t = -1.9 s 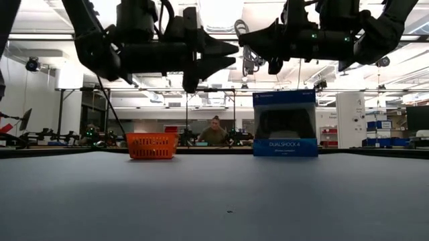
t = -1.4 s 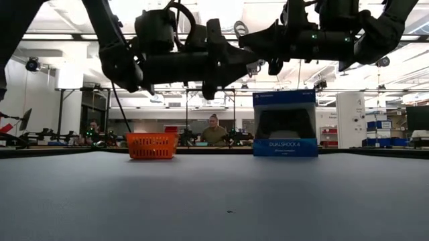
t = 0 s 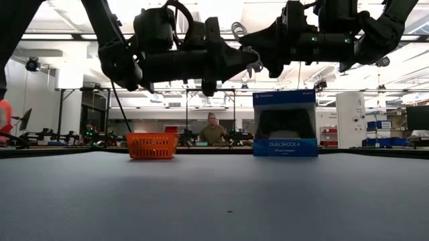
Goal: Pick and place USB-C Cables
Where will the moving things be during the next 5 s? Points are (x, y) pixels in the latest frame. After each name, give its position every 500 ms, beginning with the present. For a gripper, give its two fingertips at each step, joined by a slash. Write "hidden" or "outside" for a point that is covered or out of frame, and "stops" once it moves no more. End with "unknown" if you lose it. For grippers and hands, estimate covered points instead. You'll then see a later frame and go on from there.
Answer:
coiled white USB-C cable: (247, 50) (228, 58) (209, 66) (189, 75) (171, 90) (158, 113) (156, 114) (159, 116) (158, 121) stops
left gripper: (257, 60)/(258, 57) (235, 69)/(236, 66) (213, 79)/(215, 76) (186, 86)/(188, 83) (163, 100)/(166, 98) (147, 122)/(149, 121) (145, 123)/(148, 123) (150, 123)/(153, 123) (147, 130)/(149, 129) stops
right gripper: (240, 44)/(239, 39) (253, 34)/(253, 25) (266, 25)/(268, 11) (275, 27)/(276, 14) (278, 33)/(278, 22) (278, 35)/(278, 25) (277, 37)/(277, 27) (277, 38)/(277, 28) stops

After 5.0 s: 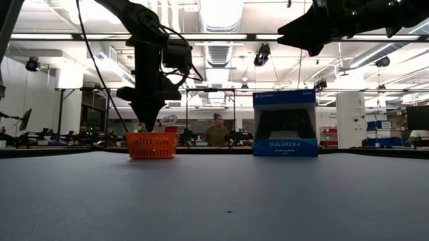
coiled white USB-C cable: (158, 123) (158, 123) (159, 126) (159, 132) stops
left gripper: (148, 133)/(151, 132) (148, 133)/(151, 132) (147, 132)/(152, 132) (143, 127)/(152, 130) (143, 117)/(151, 117) (148, 115)/(155, 115) (155, 123)/(159, 123) (155, 125)/(159, 124) (159, 128)/(163, 127) (163, 130)/(166, 130) (164, 129)/(167, 128)
right gripper: (278, 42)/(278, 31) (278, 43)/(278, 32) (278, 45)/(278, 34) (278, 47)/(280, 37) (279, 48)/(280, 38) (279, 49)/(280, 39) (279, 50)/(280, 40) (279, 51)/(280, 42) (279, 52)/(280, 43) stops

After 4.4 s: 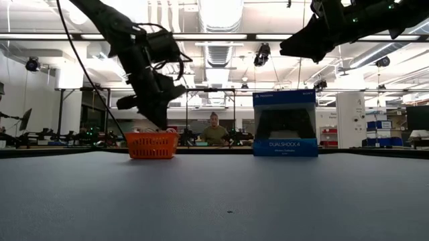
left gripper: (163, 131)/(166, 130) (164, 129)/(167, 128) (164, 127)/(167, 127) (165, 128)/(168, 127) (166, 132)/(169, 131) (163, 132)/(166, 131) (157, 129)/(160, 128) (153, 129)/(156, 129) (149, 134)/(152, 133) (153, 131)/(156, 130) (163, 115)/(165, 113)

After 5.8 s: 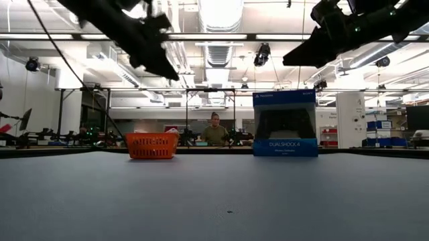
left gripper: (176, 81)/(179, 79) (150, 62)/(153, 58) (128, 57)/(130, 54) (115, 52)/(117, 49) (110, 63)/(112, 61) (110, 74)/(112, 71) stops
right gripper: (283, 64)/(283, 57) (288, 50)/(289, 45) (300, 45)/(300, 42) (307, 48)/(308, 45) (316, 51)/(317, 47) (327, 47)/(328, 43) (330, 54)/(330, 50) (328, 64)/(328, 60) (327, 67)/(327, 63) stops

